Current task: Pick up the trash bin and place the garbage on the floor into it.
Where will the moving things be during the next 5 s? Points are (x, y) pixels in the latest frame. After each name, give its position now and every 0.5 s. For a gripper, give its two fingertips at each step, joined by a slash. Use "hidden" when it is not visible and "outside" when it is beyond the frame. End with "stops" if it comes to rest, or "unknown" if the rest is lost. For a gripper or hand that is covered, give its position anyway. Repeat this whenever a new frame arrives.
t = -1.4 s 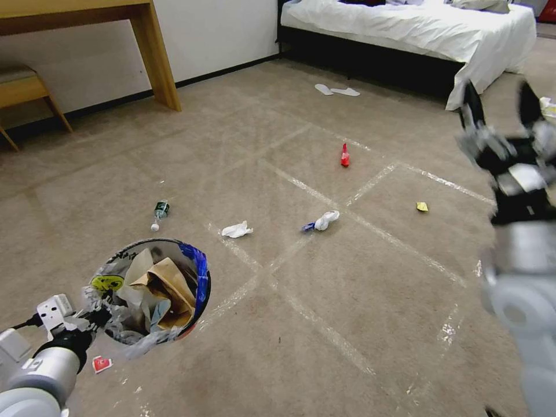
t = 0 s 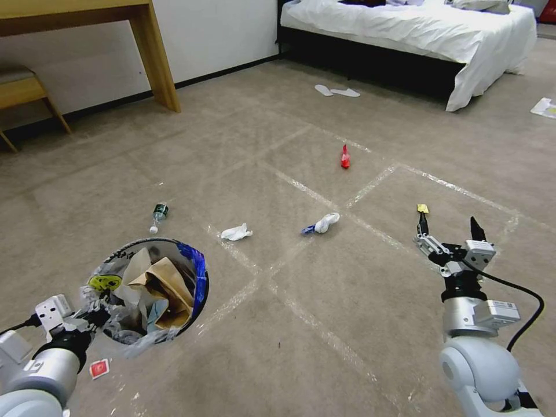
lined trash bin: (149, 294) (149, 294) (149, 294) (149, 294) (144, 292) (137, 293) (133, 294) (133, 296) (134, 297) (133, 300) (133, 303)
white and blue plastic bag: (322, 223) (325, 239) (329, 255) (332, 271) (333, 275) (334, 277) (335, 281) (336, 288) stops
crumpled white tissue: (236, 233) (234, 250) (232, 266) (229, 283) (229, 289) (229, 291) (228, 295) (228, 301) stops
robot's left gripper: (107, 293)/(107, 292) (108, 293)/(108, 292) (107, 293)/(108, 293) (108, 293)/(109, 293) (104, 292)/(104, 292) (93, 293)/(94, 293) (91, 295)/(91, 294) (92, 296)/(93, 295) (93, 298)/(94, 297) (92, 304)/(93, 304) (92, 305)/(92, 304)
robot's right gripper: (474, 219)/(424, 213) (474, 220)/(424, 214) (471, 221)/(421, 215) (468, 222)/(419, 216) (462, 220)/(414, 214) (458, 219)/(411, 213) (459, 219)/(412, 213) (449, 222)/(406, 214) (369, 274)/(342, 256) (355, 293)/(332, 274) (347, 293)/(326, 275)

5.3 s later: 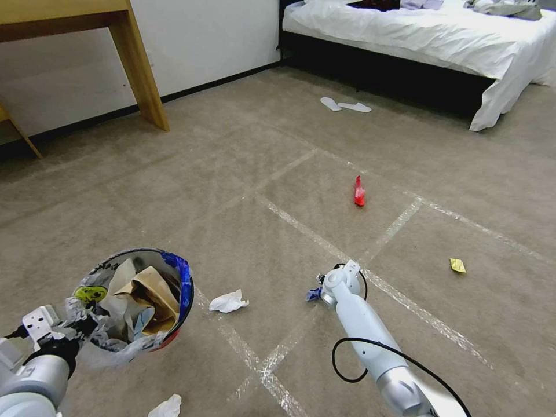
lined trash bin: (133, 304) (137, 304) (141, 303) (148, 301) (152, 299) (154, 299) (156, 297) stops
white and blue plastic bag: (333, 287) (338, 270) (323, 242) (228, 169) (182, 167) (169, 215) (160, 259) (159, 265) (160, 270) (164, 274) (155, 278)
robot's left gripper: (92, 304)/(93, 304) (96, 303)/(96, 303) (101, 303)/(102, 303) (109, 302)/(109, 301) (115, 300)/(115, 299) (118, 298)/(119, 297) (117, 296)/(118, 296) (118, 295)/(119, 294) stops
robot's right gripper: (338, 292)/(323, 279) (339, 290)/(336, 287) (338, 238)/(338, 238) (250, 135)/(250, 135) (159, 201)/(158, 201) (158, 236)/(158, 236) (168, 261)/(168, 261) (166, 272)/(166, 272) (169, 272)/(168, 272) (178, 276)/(178, 276) (164, 282)/(163, 282)

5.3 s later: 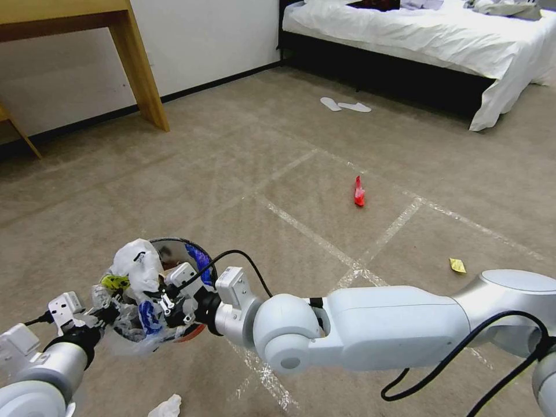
white and blue plastic bag: (142, 281) (164, 282) (170, 280) (167, 280) (167, 280) (168, 281) (171, 283) (175, 285) stops
robot's right gripper: (149, 290)/(149, 290) (177, 289)/(177, 289) (182, 288)/(182, 288) (177, 285)/(177, 286) (183, 283)/(183, 283) (180, 281)/(180, 281) (184, 285)/(184, 286) (191, 279)/(176, 293) (201, 270)/(166, 301) (197, 263)/(158, 295) (184, 264)/(143, 299)

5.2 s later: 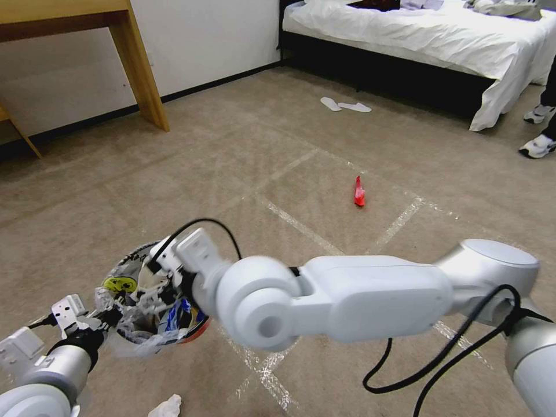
lined trash bin: (156, 295) (153, 294) (147, 297) (141, 299) (135, 301) (130, 302) (128, 304) (124, 307) stops
white and blue plastic bag: (175, 286) (172, 284) (167, 286) (161, 289) (156, 290) (151, 291) (148, 293) (145, 295) stops
robot's left gripper: (122, 294)/(122, 293) (113, 293)/(114, 293) (104, 297)/(105, 296) (101, 301)/(102, 301) (91, 303)/(92, 303) (90, 304)/(90, 303) (87, 306)/(88, 305) (83, 311)/(83, 310) (80, 313)/(81, 312) stops
robot's right gripper: (185, 251)/(141, 285) (247, 154)/(197, 167) (360, 101)/(318, 102) (409, 131)/(366, 140) (376, 161)/(342, 164) (300, 245)/(268, 245) (279, 296)/(247, 300) (262, 307)/(233, 312) (255, 307)/(227, 312) (248, 305)/(222, 309) (247, 304)/(222, 309)

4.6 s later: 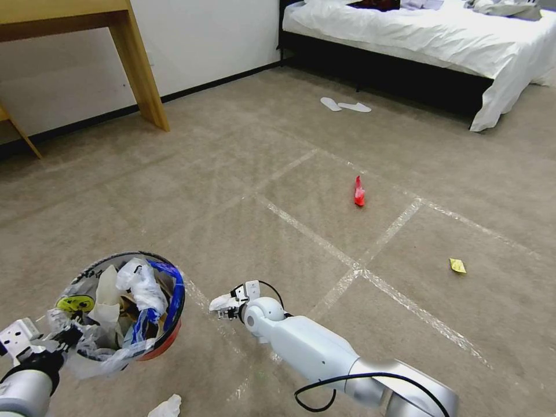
lined trash bin: (122, 310) (123, 310) (125, 310) (127, 309) (126, 309) (126, 308) (131, 307) (138, 306) (144, 305) stops
white and blue plastic bag: (143, 298) (145, 298) (147, 298) (148, 297) (148, 297) (148, 296) (153, 295) (160, 294) (165, 294) stops
crumpled white tissue: (228, 301) (230, 303) (232, 304) (233, 306) (238, 300) (244, 289) (268, 246) (281, 197) (263, 161) (226, 173) (171, 231)
robot's left gripper: (79, 315)/(80, 314) (80, 315)/(81, 314) (82, 314)/(83, 314) (83, 314)/(84, 314) (84, 313)/(85, 312) (84, 313)/(85, 312) (93, 310)/(94, 309) (103, 305)/(104, 305) stops
robot's right gripper: (247, 305)/(221, 309) (249, 304)/(224, 309) (246, 305)/(224, 310) (238, 307)/(230, 309) (233, 306)/(233, 306) (244, 293)/(244, 293) (271, 244)/(271, 244) (294, 163)/(293, 163) (272, 144)/(272, 144) (224, 175)/(224, 175) (174, 235)/(174, 235)

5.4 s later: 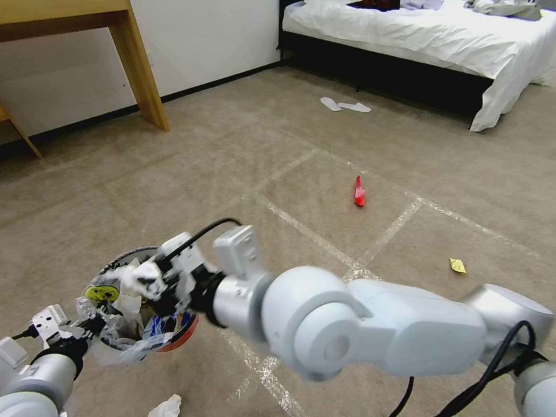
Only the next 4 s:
crumpled white tissue: (130, 277) (124, 304) (142, 281) (147, 281) (152, 281) (149, 285) (148, 289) (142, 296) (139, 299)
robot's right gripper: (141, 284)/(141, 284) (140, 303)/(140, 303) (152, 281)/(152, 281) (159, 275)/(159, 276) (160, 284)/(160, 284) (158, 288)/(158, 288) (169, 282)/(145, 297) (178, 277)/(135, 305) (175, 276)/(131, 305)

